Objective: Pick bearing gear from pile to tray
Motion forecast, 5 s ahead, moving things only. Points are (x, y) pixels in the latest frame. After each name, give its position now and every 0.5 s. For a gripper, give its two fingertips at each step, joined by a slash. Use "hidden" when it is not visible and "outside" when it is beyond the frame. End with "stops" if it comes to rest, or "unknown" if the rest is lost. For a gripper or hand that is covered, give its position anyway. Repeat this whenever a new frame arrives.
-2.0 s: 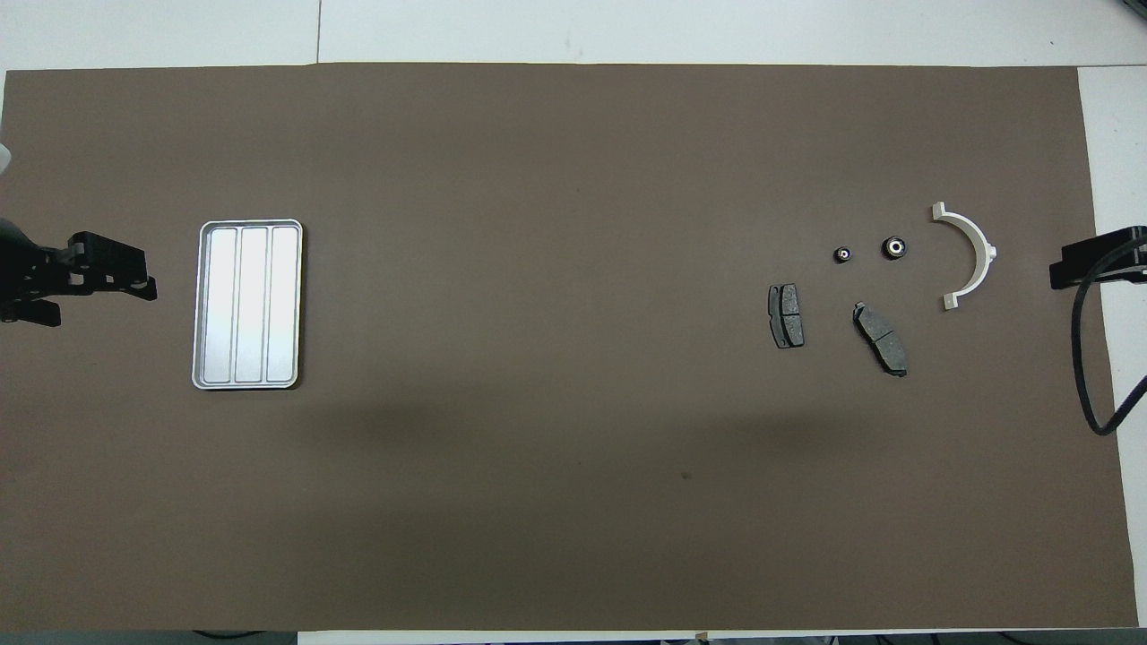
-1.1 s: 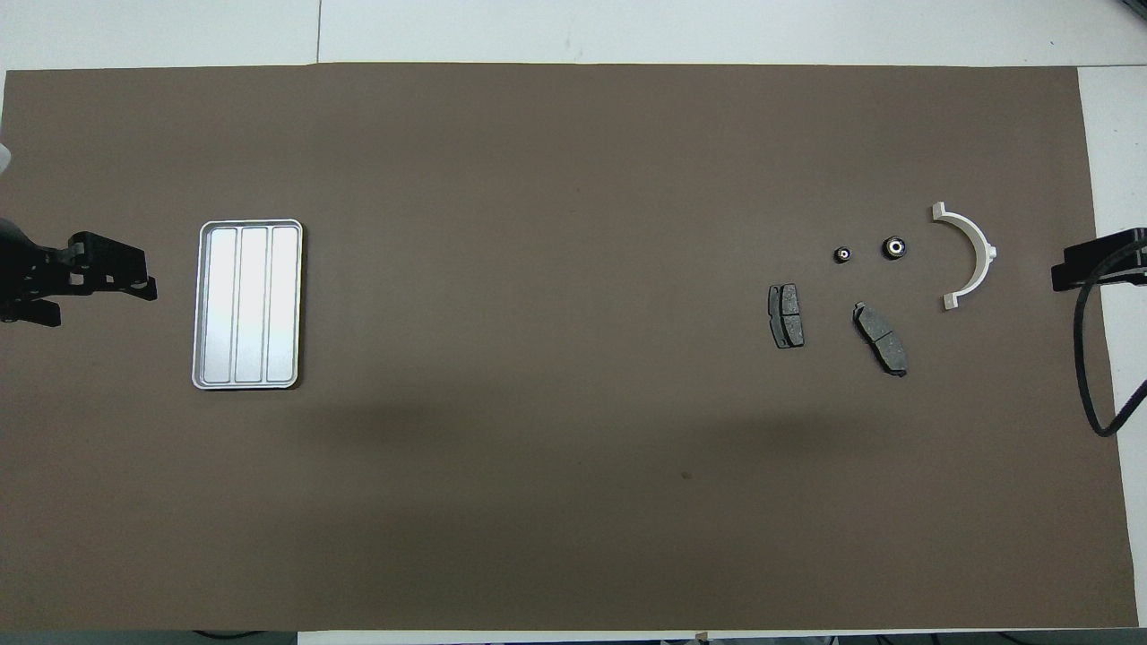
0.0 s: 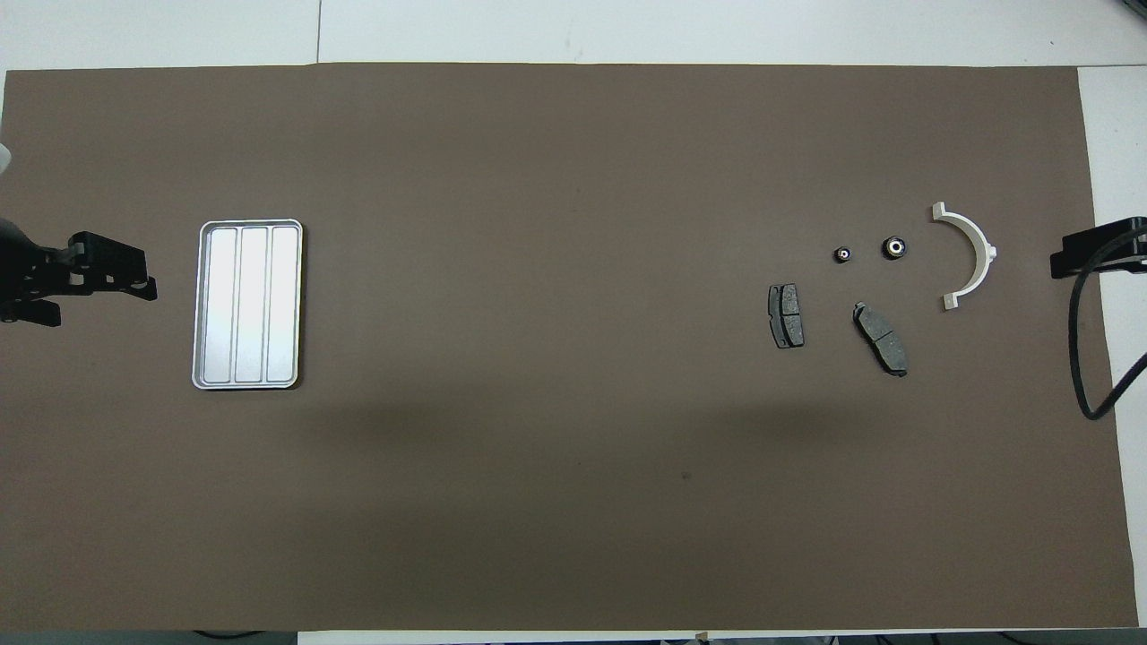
robot's right gripper: outside/(1061, 266) (1082, 213)/(996, 211) (1015, 189)/(941, 189) (961, 200)/(894, 203) (940, 220)/(878, 224) (926, 235)/(869, 240) (921, 241)/(872, 246) (903, 244)/(881, 247) (891, 197)/(863, 199) (675, 255)/(645, 253) (598, 282)/(573, 280)

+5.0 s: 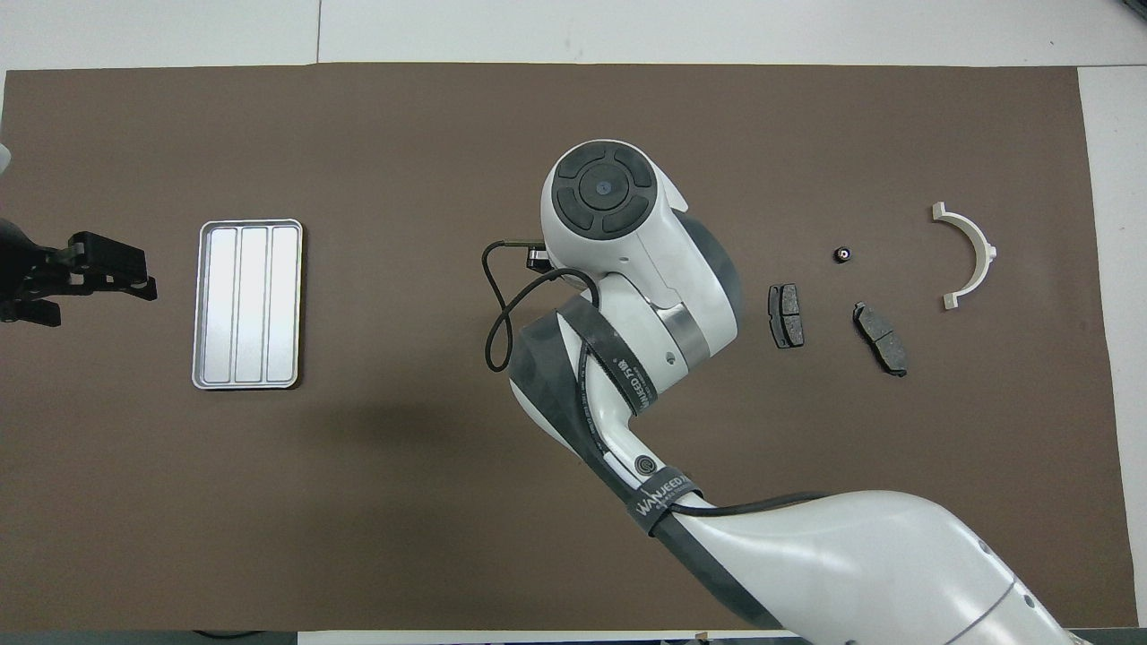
robot's left gripper: (140, 289)/(48, 314) (140, 289)/(48, 314) (140, 289)/(48, 314) (141, 289)/(49, 315) (147, 289)/(55, 314) (186, 282)/(94, 308) (372, 272)/(293, 304) (530, 281)/(465, 313) (584, 270)/(527, 302) (602, 283)/(546, 313) (596, 288)/(542, 317)
robot's right gripper: (597, 283)/(572, 281) (592, 299)/(569, 298) (590, 312)/(568, 310) (635, 284)/(572, 281) (865, 182)/(794, 189) (938, 183)/(866, 190) (913, 211)/(845, 218) (898, 229)/(833, 237) (888, 244)/(825, 252) (879, 254)/(823, 262) (873, 251)/(818, 260)

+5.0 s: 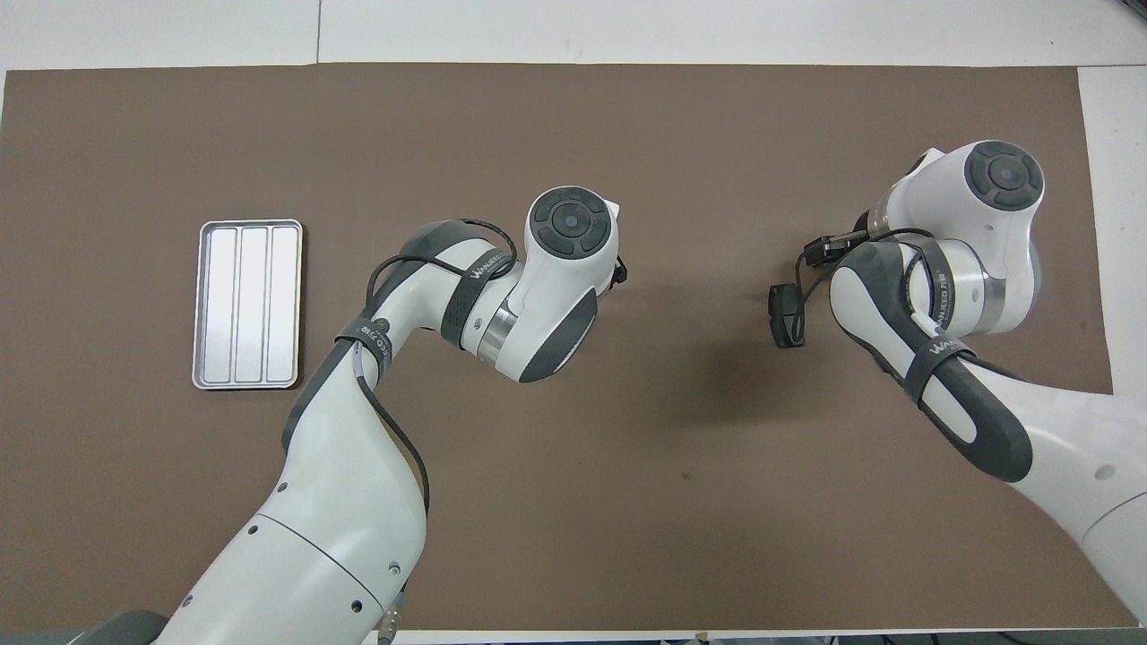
robot's left gripper: (596, 288)/(543, 318) (597, 294)/(549, 321) (598, 303)/(553, 328) (594, 305)/(560, 324) (588, 308)/(569, 319) (559, 291)/(539, 303) (452, 294)/(428, 305) (332, 308)/(307, 314) (263, 311)/(238, 316) (253, 324)/(230, 329) (264, 336)/(241, 340)
robot's right gripper: (872, 252)/(818, 260) (858, 252)/(828, 256) (854, 251)/(838, 254) (876, 233)/(860, 235) (887, 212)/(870, 214) (889, 195)/(871, 197) (799, 218)/(780, 218) (660, 294)/(641, 290) (571, 353)/(554, 349) (569, 363)/(553, 359) (574, 364)/(558, 361)

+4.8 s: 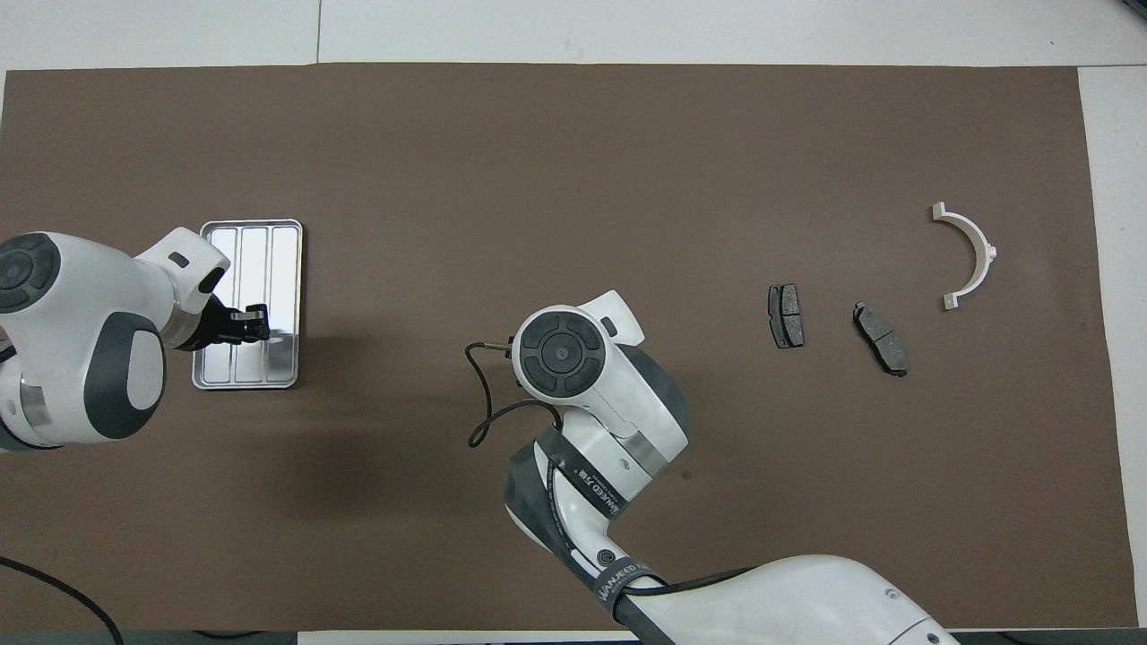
robot's left gripper: (260, 333)/(236, 337) (267, 339)/(243, 343) (270, 345)/(248, 349) (276, 345)/(242, 351) (278, 313)/(225, 324) (407, 303)/(352, 325) (521, 321)/(459, 351) (585, 322)/(528, 355) (591, 341)/(535, 373) (586, 350)/(534, 380) (584, 349)/(539, 374)
robot's right gripper: (572, 362)/(556, 358) (575, 366)/(560, 362) (610, 348)/(552, 333) (769, 235)/(695, 226) (965, 210)/(875, 219) (1106, 266)/(999, 271) (1132, 255)/(1028, 253) (1117, 250)/(1014, 250) (1122, 253)/(1018, 253) (1123, 261)/(1020, 260) (1124, 266)/(1021, 265)

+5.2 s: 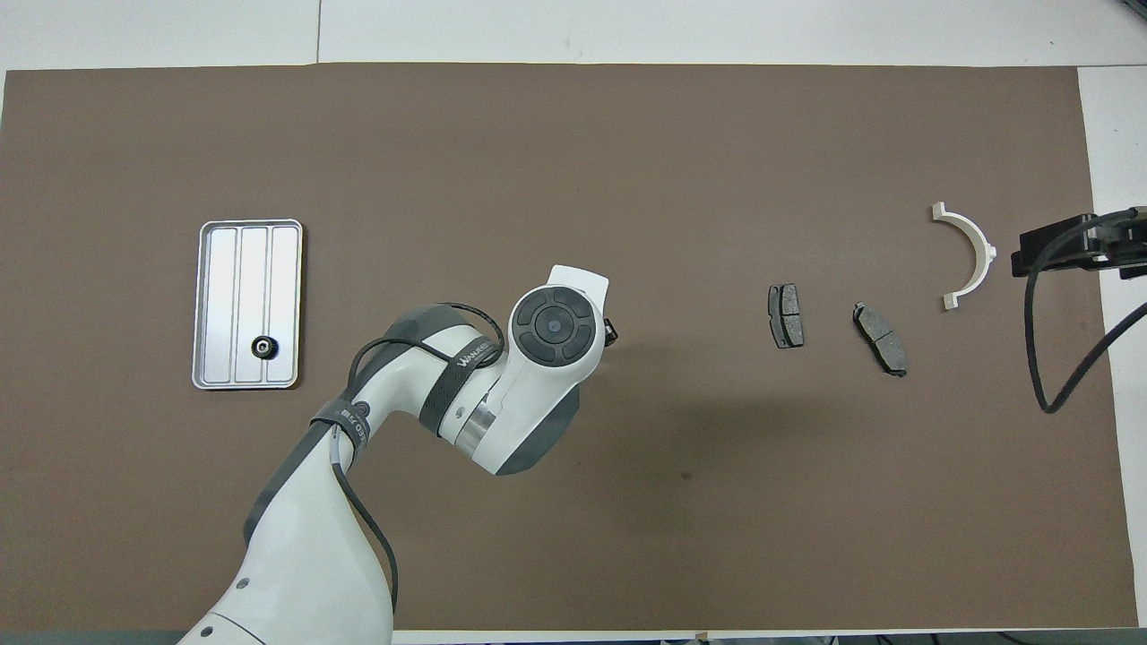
robot's left gripper: (585, 348)/(540, 373) (581, 353)/(541, 375) (578, 353)/(543, 373) (577, 354)/(543, 373) (566, 359)/(552, 366) (542, 344)/(528, 352) (419, 294)/(403, 302) (299, 296)/(282, 301) (232, 309)/(215, 313) (204, 323)/(188, 327) (220, 328)/(204, 332)

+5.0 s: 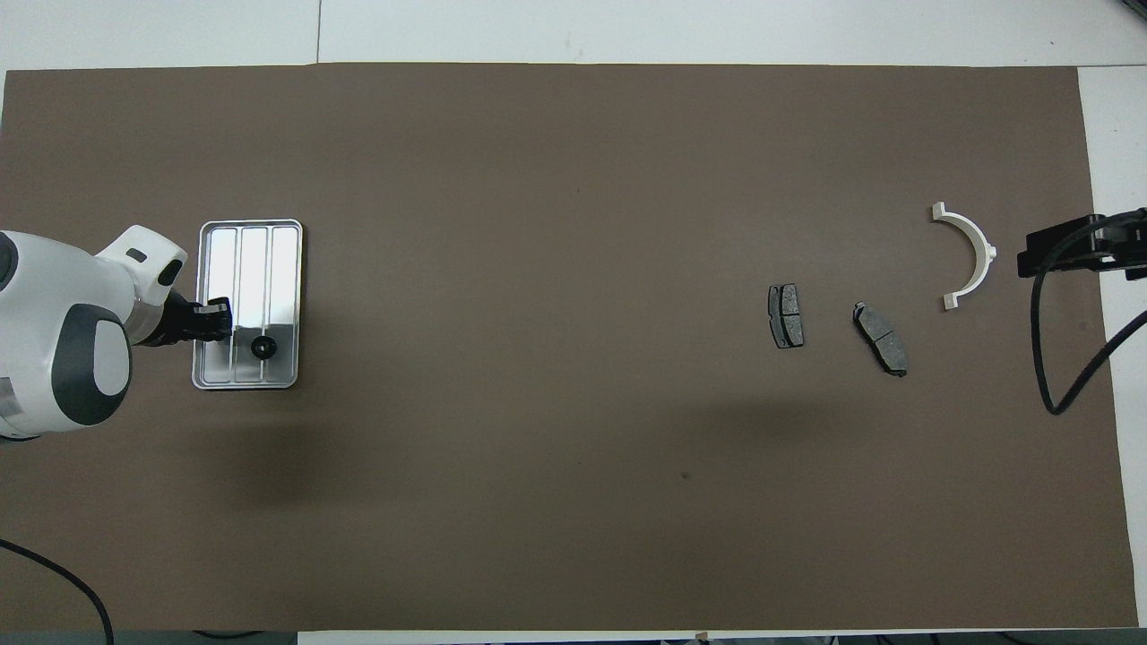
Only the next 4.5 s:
robot's left gripper: (220, 328)/(204, 332) (223, 331)/(208, 335) (234, 324)/(191, 336) (209, 295)/(141, 313) (158, 294)/(80, 315) (120, 314)/(33, 337) (144, 307)/(57, 326) (149, 284)/(60, 302) stops

